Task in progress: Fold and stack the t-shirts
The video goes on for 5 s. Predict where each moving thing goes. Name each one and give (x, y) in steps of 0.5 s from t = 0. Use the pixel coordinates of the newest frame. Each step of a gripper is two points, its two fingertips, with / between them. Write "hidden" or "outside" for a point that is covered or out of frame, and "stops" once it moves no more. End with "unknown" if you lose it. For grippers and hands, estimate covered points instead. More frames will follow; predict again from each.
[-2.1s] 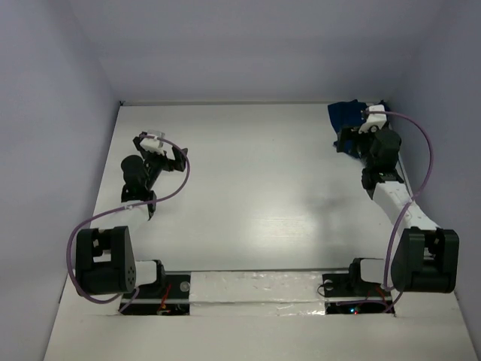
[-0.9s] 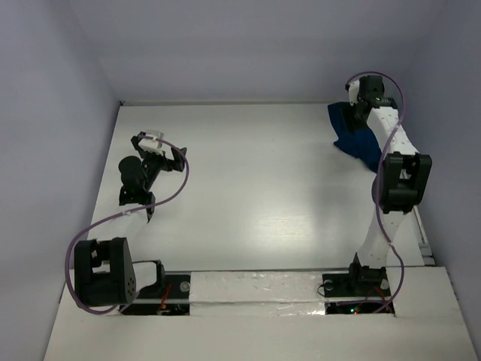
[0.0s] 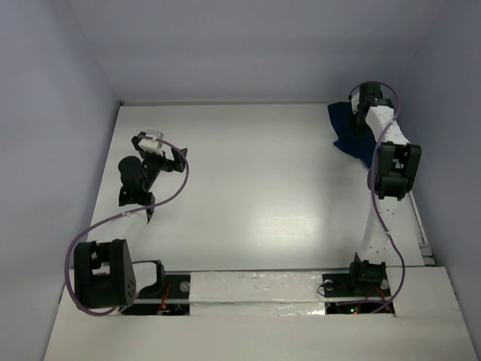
dark blue t-shirt: (364, 133) (364, 133) (364, 133) (362, 129) (352, 133) (337, 144) (337, 144) (337, 144) (337, 143) (335, 138) (331, 130)
left gripper: (171, 147)/(187, 148) (171, 147)/(188, 149) (171, 147)/(188, 149) (172, 147)/(189, 149) (184, 145)/(203, 152) (206, 139)/(227, 156) (208, 135)/(229, 154) (207, 135)/(228, 155) (208, 136)/(229, 155) (224, 140)/(245, 159) (272, 146)/(288, 168)
right gripper: (358, 138)/(350, 122) (359, 140)/(354, 129) (361, 141)/(359, 138) (366, 119)/(363, 116) (363, 104)/(354, 93) (343, 117)/(324, 93) (316, 148)/(299, 128) (324, 142)/(308, 127) (325, 144)/(321, 140) (335, 117)/(332, 114) (352, 93)/(349, 90)

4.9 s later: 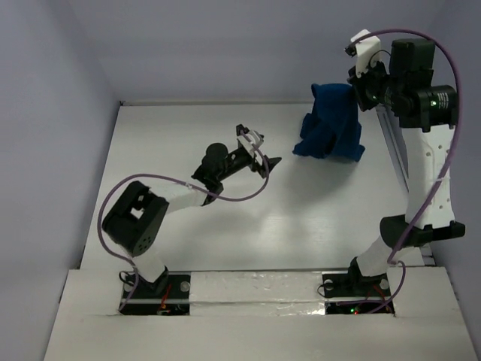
dark blue t-shirt: (332, 126) (326, 150) (325, 152) (324, 152) (307, 142) (285, 138) (280, 170) (287, 175) (263, 178) (259, 177) (258, 178)
left gripper: (264, 138)/(282, 158) (302, 178)/(314, 205) (308, 166)/(324, 175) (305, 162)/(314, 162) (267, 124)/(270, 125) (234, 98)/(236, 101) (219, 105)/(218, 109) (225, 123)/(224, 127) (222, 136)/(222, 139) (218, 142)/(218, 145) (215, 152)/(215, 155)
right gripper: (354, 91)/(352, 88) (343, 102)/(340, 99) (339, 109)/(338, 106) (337, 111)/(336, 108) (333, 108)/(331, 105) (334, 119)/(333, 116) (365, 133)/(365, 129) (335, 110)/(326, 104) (299, 136)/(291, 112) (307, 178)/(289, 157) (305, 208)/(284, 190)

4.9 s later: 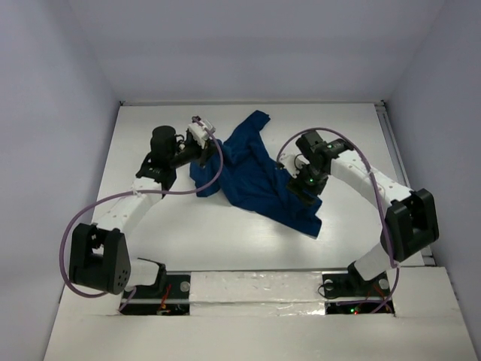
dark blue t-shirt: (258, 178) (258, 179) (258, 180) (254, 184) (249, 186) (247, 187) (247, 187) (247, 187) (246, 156) (240, 129) (254, 160)
left gripper: (216, 149)/(216, 152) (211, 159)/(211, 162) (203, 176)/(202, 179) (196, 203)/(194, 206) (196, 163)/(203, 164) (228, 119)/(243, 119) (260, 123)/(272, 127) (254, 124)/(259, 126) (214, 81)/(216, 83) (180, 74)/(183, 77) (143, 115)/(144, 119)
right gripper: (308, 205)/(288, 187) (295, 216)/(274, 199) (290, 214)/(279, 205) (302, 199)/(299, 196) (311, 195)/(308, 193) (312, 199)/(309, 197) (312, 202)/(309, 199) (311, 202)/(308, 200) (317, 155)/(315, 152) (333, 114)/(333, 110) (403, 126)/(403, 123)

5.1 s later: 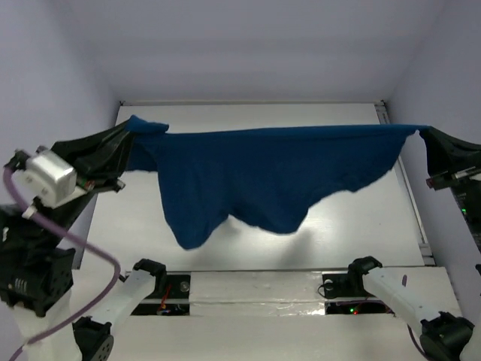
dark blue t-shirt: (259, 171) (256, 216) (243, 202) (249, 200) (249, 200) (249, 200) (249, 200) (249, 200) (246, 194) (240, 186) (240, 186)
left gripper: (135, 126)/(136, 130) (179, 119)/(180, 123) (222, 129)/(225, 132) (226, 109)/(238, 108) (226, 105)/(238, 104) (240, 103)/(252, 103) (243, 121)/(254, 122) (240, 125)/(243, 126) (210, 111)/(211, 114) (208, 114)/(213, 133) (204, 73)/(222, 74)
right gripper: (420, 132)/(421, 129) (353, 130)/(353, 126) (318, 139)/(316, 136) (318, 133)/(303, 112) (316, 148)/(300, 126) (307, 165)/(293, 145) (304, 168)/(290, 148) (303, 164)/(290, 145) (303, 169)/(289, 148) (302, 171)/(291, 151) (303, 180)/(300, 178)

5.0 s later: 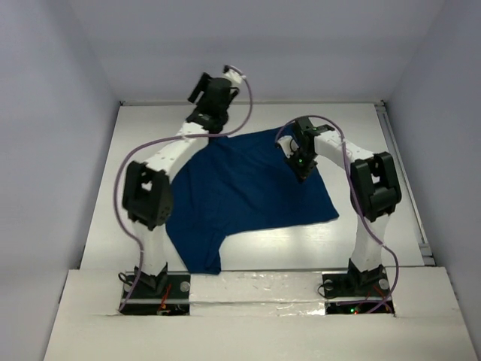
dark blue t-shirt: (240, 186) (242, 187) (243, 188) (246, 190) (248, 192) (250, 194) (253, 196) (253, 196) (252, 195) (250, 193) (247, 188)
left gripper: (204, 73)/(222, 74) (229, 140)/(232, 140) (238, 156)/(241, 156) (253, 166)/(256, 166) (242, 161)/(245, 161) (230, 157)/(233, 157) (219, 152)/(222, 152) (215, 153)/(218, 153) (215, 151)/(218, 151) (207, 146)/(210, 146) (192, 142)/(195, 142)
right gripper: (303, 180)/(300, 178) (310, 192)/(307, 190) (313, 193)/(310, 191) (313, 190)/(310, 187) (310, 185)/(307, 183) (307, 180)/(304, 178) (304, 175)/(301, 173) (296, 144)/(293, 141) (301, 150)/(298, 148) (301, 155)/(298, 153) (300, 158)/(297, 156)

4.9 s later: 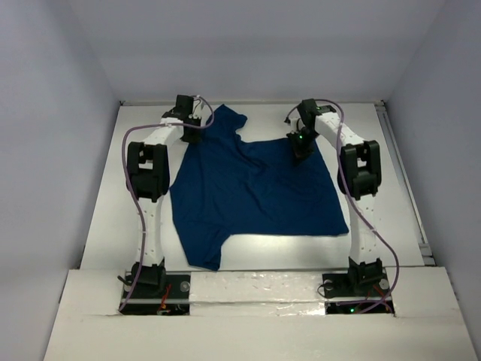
left gripper: (192, 142)/(195, 142) (191, 140)/(194, 140) (187, 139)/(190, 139) (183, 140)/(186, 140) (182, 148)/(186, 148) (185, 165)/(189, 165) (187, 181)/(193, 181) (189, 198)/(197, 198) (192, 215)/(201, 215) (194, 232)/(205, 232) (197, 248)/(208, 248)
right gripper: (301, 159)/(298, 157) (299, 152)/(296, 150) (298, 146)/(295, 145) (303, 145)/(300, 143) (309, 150)/(305, 148) (312, 163)/(304, 161) (314, 176)/(303, 174) (317, 189)/(303, 187) (319, 202)/(302, 200) (322, 215)/(301, 213) (324, 228)/(301, 225)

